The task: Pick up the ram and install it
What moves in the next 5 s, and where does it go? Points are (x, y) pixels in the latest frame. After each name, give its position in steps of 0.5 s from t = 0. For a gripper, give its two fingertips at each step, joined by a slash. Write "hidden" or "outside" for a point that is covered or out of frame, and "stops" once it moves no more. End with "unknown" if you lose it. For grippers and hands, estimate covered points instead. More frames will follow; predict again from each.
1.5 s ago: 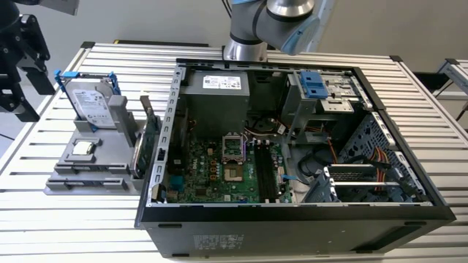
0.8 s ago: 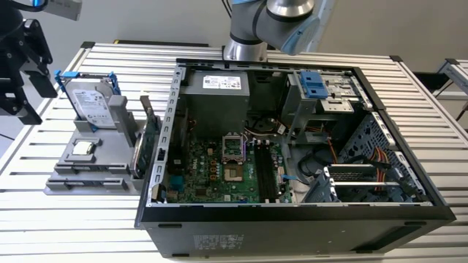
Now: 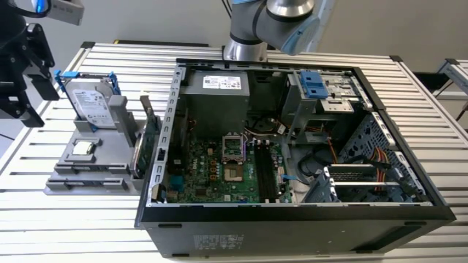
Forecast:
gripper: (53, 86)/(28, 128) (54, 88)/(29, 130) (54, 88)/(30, 130) (55, 90)/(31, 132) (57, 92)/(33, 134) (58, 95)/(35, 137) (60, 97)/(37, 139) (61, 99)/(39, 141) (62, 101)/(40, 143) (64, 103)/(42, 145) (65, 105)/(44, 147)

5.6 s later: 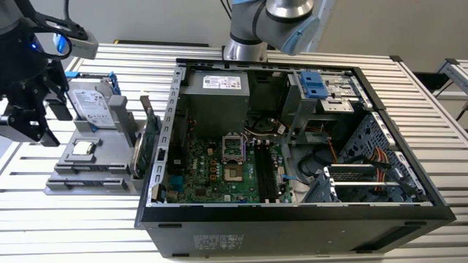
gripper: (67, 108)/(45, 149) (69, 111)/(48, 152) (71, 114)/(51, 155) (73, 116)/(53, 157) (73, 116)/(53, 157) (74, 118)/(54, 158) (75, 119)/(56, 159) (77, 121)/(58, 162) (78, 123)/(59, 163) stops

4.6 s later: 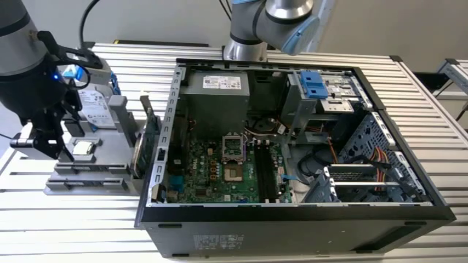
gripper: (79, 125)/(61, 165) (80, 126)/(61, 166) (81, 128)/(63, 168) (82, 130)/(64, 170) (83, 132)/(66, 171) (84, 134)/(67, 173) (85, 135)/(68, 175) (86, 137)/(69, 176) (86, 139)/(70, 179) (87, 142)/(70, 182) (87, 145)/(70, 186)

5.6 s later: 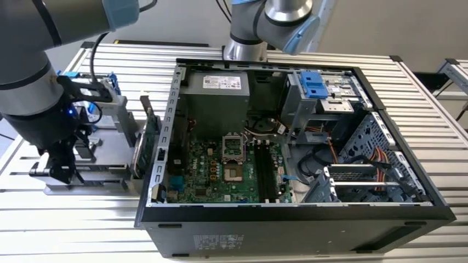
gripper: (88, 147)/(71, 188) (89, 149)/(72, 189) (90, 150)/(73, 190) (90, 153)/(73, 193) (90, 156)/(73, 197) (91, 159)/(75, 199) (93, 161)/(78, 201) stops

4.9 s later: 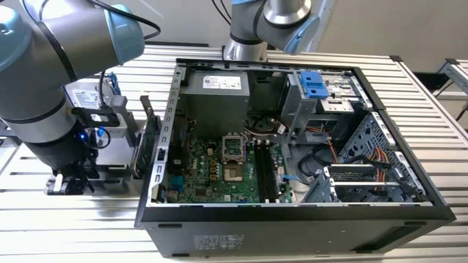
gripper: (95, 163)/(80, 202) (95, 163)/(80, 202) (95, 164)/(81, 202) (90, 185)/(90, 185) stops

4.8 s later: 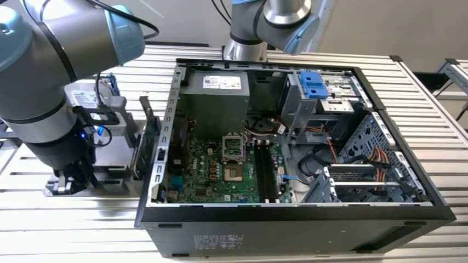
RAM stick: (85, 183) (85, 183) (84, 183) (84, 182) (83, 181) (82, 180) (80, 179) (79, 177) (78, 175) (76, 173) (75, 171)
gripper: (90, 185)/(90, 185) (90, 185)/(90, 185) (90, 185)/(90, 185) (89, 184)/(89, 184) (88, 183)/(88, 183) (87, 181)/(87, 181) (86, 180)/(86, 180) (85, 178)/(85, 178) (84, 177)/(84, 177) (83, 175)/(83, 175) (81, 173)/(81, 173)

